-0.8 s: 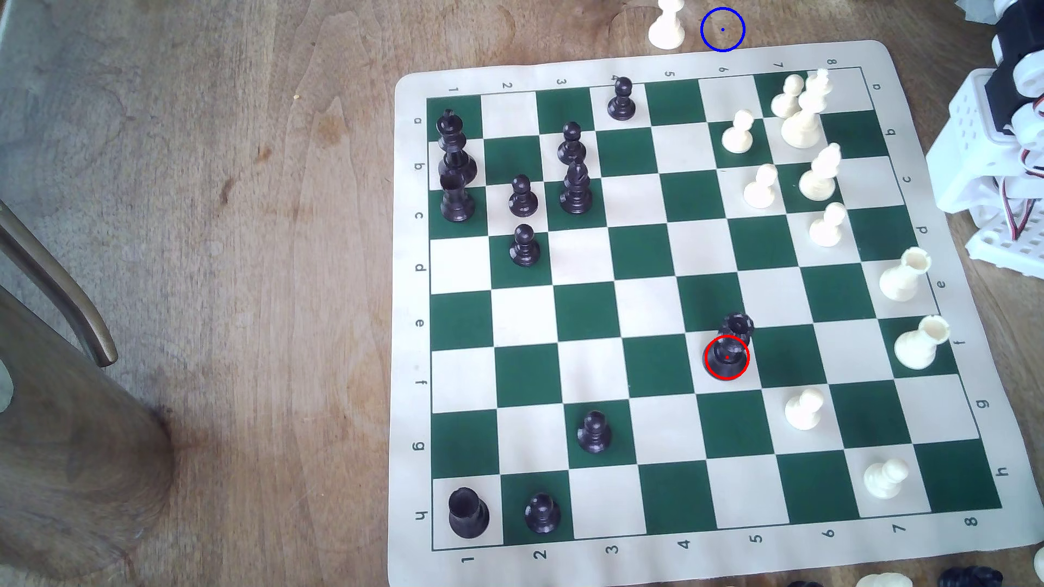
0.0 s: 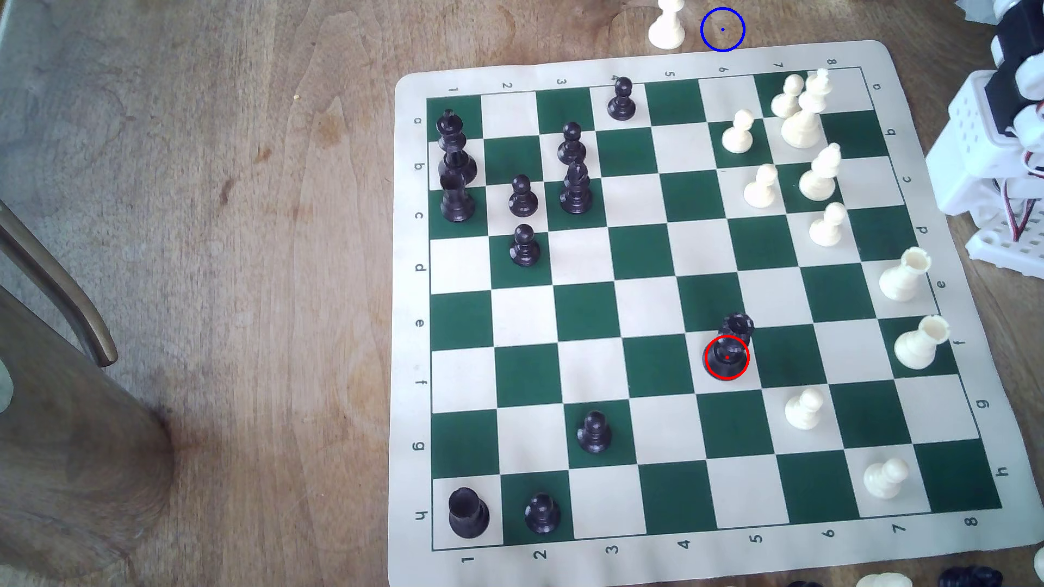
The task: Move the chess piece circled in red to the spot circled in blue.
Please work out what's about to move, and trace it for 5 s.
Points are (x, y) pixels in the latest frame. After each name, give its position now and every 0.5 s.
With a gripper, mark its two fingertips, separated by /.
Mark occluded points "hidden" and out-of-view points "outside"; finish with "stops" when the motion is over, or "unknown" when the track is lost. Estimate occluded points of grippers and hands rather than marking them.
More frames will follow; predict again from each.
black chess queen: (729, 347) (729, 347) (729, 347) (729, 347) (729, 347) (729, 347) (722, 324) (684, 205) (654, 62) hidden (728, 2)
gripper: outside (719, 109)/(719, 109) (735, 205)/(731, 191) (762, 274)/(757, 244) (748, 334)/(741, 302) (733, 336)/(729, 309) (741, 343)/(737, 323) (733, 320)/(731, 308) (664, 36)/(669, 28) outside outside

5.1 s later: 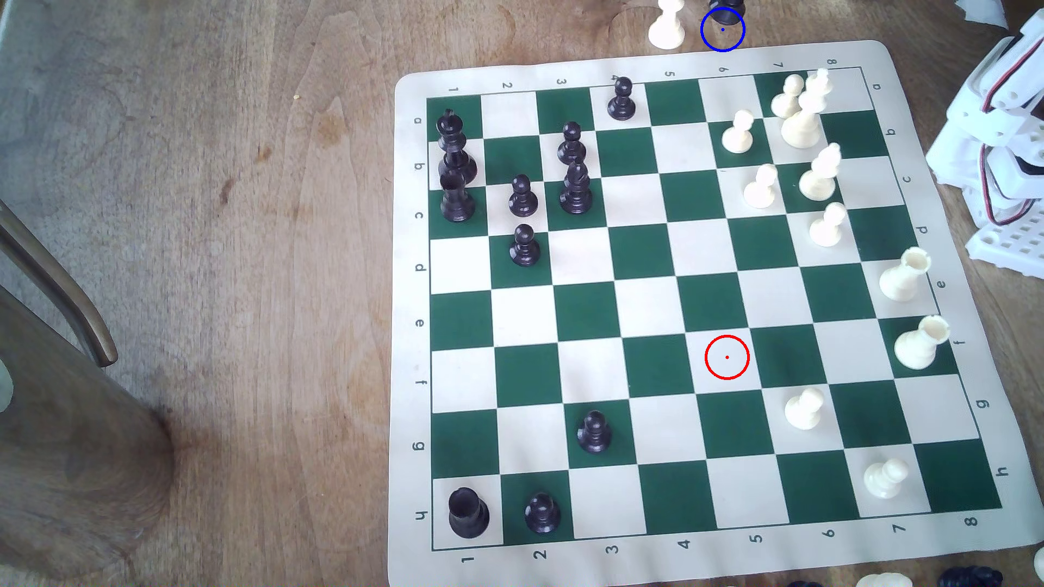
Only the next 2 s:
gripper: outside outside (713, 0)/outside (720, 6)/(727, 0) (715, 2)/outside

